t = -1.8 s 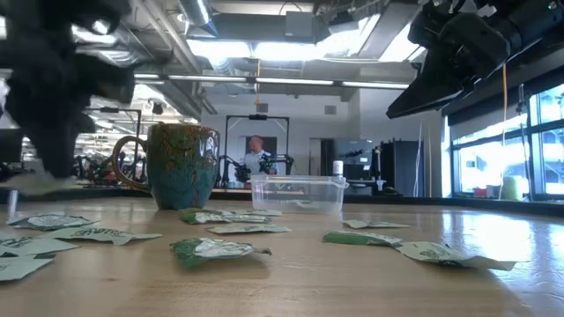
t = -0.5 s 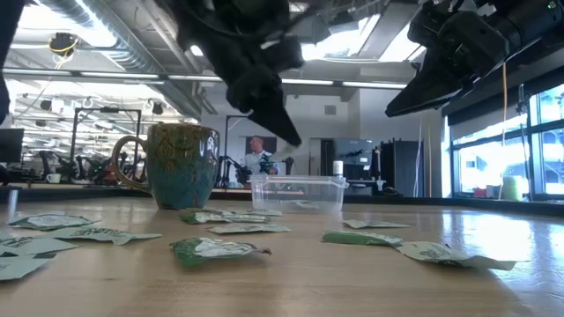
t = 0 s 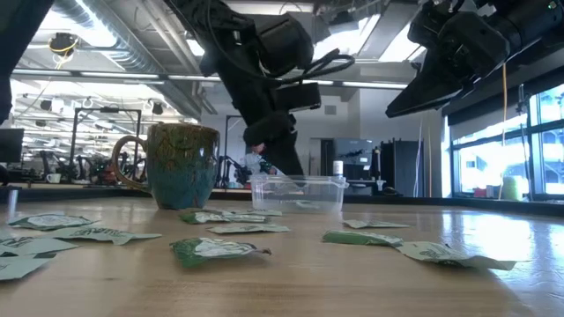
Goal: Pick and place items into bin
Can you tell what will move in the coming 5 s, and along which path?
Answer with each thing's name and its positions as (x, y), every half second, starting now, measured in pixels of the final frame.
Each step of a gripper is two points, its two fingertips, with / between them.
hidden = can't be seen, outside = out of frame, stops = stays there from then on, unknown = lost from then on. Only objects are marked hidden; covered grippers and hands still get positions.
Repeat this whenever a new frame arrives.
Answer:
light green tea packet: (285, 177) (298, 203) stops
green tea packet: (203, 213) (203, 213) (203, 213) (203, 213) (203, 213) (202, 212) (196, 210) (248, 160) (287, 156) (289, 176) (306, 204)
robot's left gripper: (302, 181)/(302, 182) (300, 152)/(300, 153) (261, 126)/(256, 125) (232, 179)/(226, 180) (221, 202)/(213, 204) (214, 215)/(209, 217) (211, 211)/(211, 211) (262, 146)/(262, 147) (292, 158)/(292, 158) (290, 165)/(289, 166) (289, 165)/(288, 166)

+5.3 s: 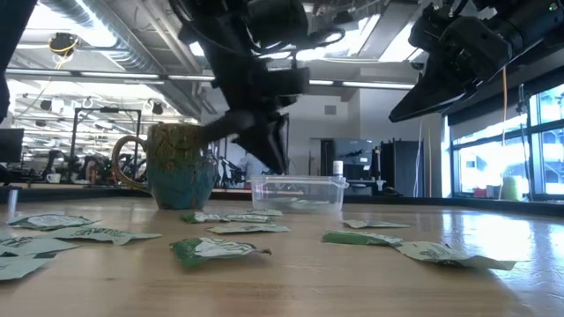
light green tea packet: (259, 213) (259, 213) (259, 213) (259, 213) (261, 213) (270, 214) (281, 217) (286, 219) (288, 220) stops
robot's left gripper: (281, 168)/(277, 171) (273, 169)/(260, 176) (272, 175)/(259, 180) (269, 191)/(255, 196) (266, 200)/(257, 203) (261, 217)/(253, 220) (273, 221)/(265, 225) (277, 221)/(267, 226) (280, 220)/(271, 225) (287, 217)/(278, 222) (294, 214)/(286, 219)
robot's right gripper: (392, 115)/(390, 119) (392, 116)/(391, 120) (392, 116)/(391, 120) (392, 116)/(391, 120) (392, 116)/(391, 120) (392, 116)/(391, 120) (392, 116)/(390, 120) (391, 115)/(390, 119) (379, 119)/(375, 123) (349, 150)/(346, 153) (318, 192)/(316, 193)

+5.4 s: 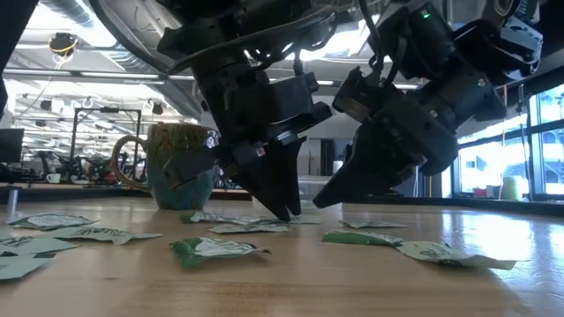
robot's left gripper: (289, 215)/(281, 220) (290, 217)/(282, 222) (290, 217)/(282, 223) (290, 217)/(282, 222) (291, 204)/(278, 213) (289, 205)/(278, 212) (286, 215)/(284, 216) (286, 217)/(285, 217) (287, 217)/(286, 217) (288, 216)/(287, 216) (291, 208)/(284, 212)
robot's right gripper: (317, 204)/(315, 204) (318, 217)/(316, 216) (318, 227)/(318, 226) (319, 227)/(319, 227) (319, 222)/(319, 222) (316, 217)/(316, 217) (310, 210)/(309, 209) (309, 220)/(308, 218) (309, 221)/(309, 220) (311, 223)/(311, 223) (313, 227)/(313, 227)

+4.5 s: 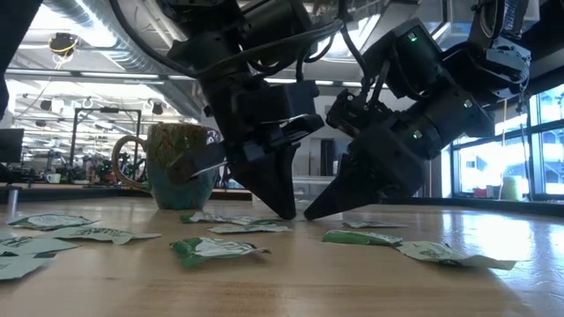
light green tea packet: (288, 218) (288, 217) (287, 217) (293, 179) (298, 168) (303, 182) (307, 196) (309, 202) stops
light green tea packet: (373, 225) (373, 225) (373, 225) (373, 225) (373, 225) (373, 225) (373, 225) (373, 225) (371, 225) (361, 225) (357, 225)
robot's left gripper: (288, 216)/(287, 216) (291, 208)/(284, 212) (281, 167)/(270, 172) (253, 132)/(245, 133) (236, 71)/(230, 67) (213, 37)/(207, 30) (215, 47)/(211, 41) (215, 46)/(211, 40) (215, 46)/(211, 40) stops
robot's right gripper: (311, 223)/(311, 223) (313, 227)/(313, 227) (310, 222)/(310, 222) (307, 191)/(307, 191) (317, 147)/(317, 147) (320, 167)/(320, 167) (319, 168)/(321, 169) (355, 167)/(350, 171) (391, 223)/(384, 223) (386, 240)/(385, 240) (390, 241)/(384, 239)

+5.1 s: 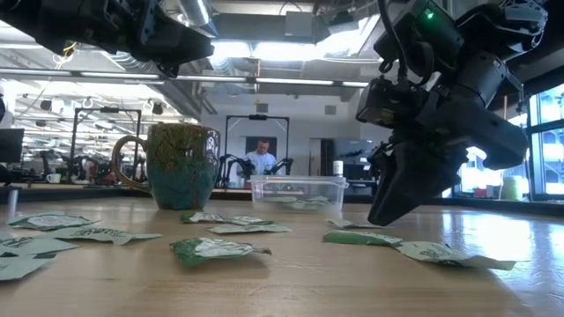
light green tea packet: (356, 225) (363, 220) (361, 212) (307, 173) (304, 182) (307, 197) stops
dark green tea packet: (361, 239) (361, 239) (361, 239) (361, 239) (361, 239) (361, 239) (361, 239) (361, 239) (359, 228) (347, 186) (286, 134)
robot's right gripper: (392, 242)/(385, 240) (394, 245)/(390, 243) (372, 214)/(372, 214) (306, 156)/(307, 156) (311, 188)/(311, 188) (309, 175)/(311, 175) (357, 173)/(345, 177) (383, 232)/(366, 230) (383, 245)/(376, 243) (345, 153)/(344, 153) (296, 140)/(296, 140)

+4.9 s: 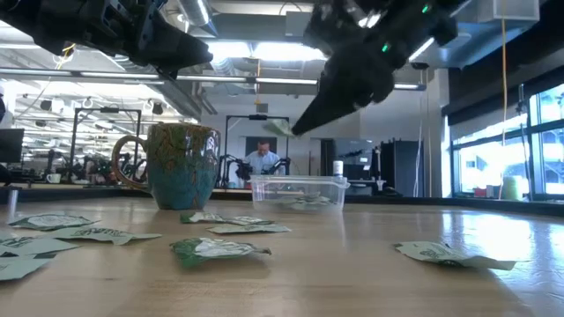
dark green tea packet: (281, 129) (304, 158) (310, 173) (311, 185) (313, 195) stops
light green tea packet: (452, 255) (452, 255) (452, 255) (452, 255) (452, 255) (452, 255) (452, 255) (442, 251) (427, 246) (388, 235) (349, 223)
robot's right gripper: (294, 131)/(294, 131) (313, 161)/(313, 161) (318, 170)/(318, 170) (317, 170)/(319, 170) (312, 137)/(310, 140) (399, 162)/(381, 170) (407, 249)/(386, 246) (426, 274)/(419, 271) (403, 263)/(403, 263) (349, 220)/(349, 220) (338, 218)/(338, 218)

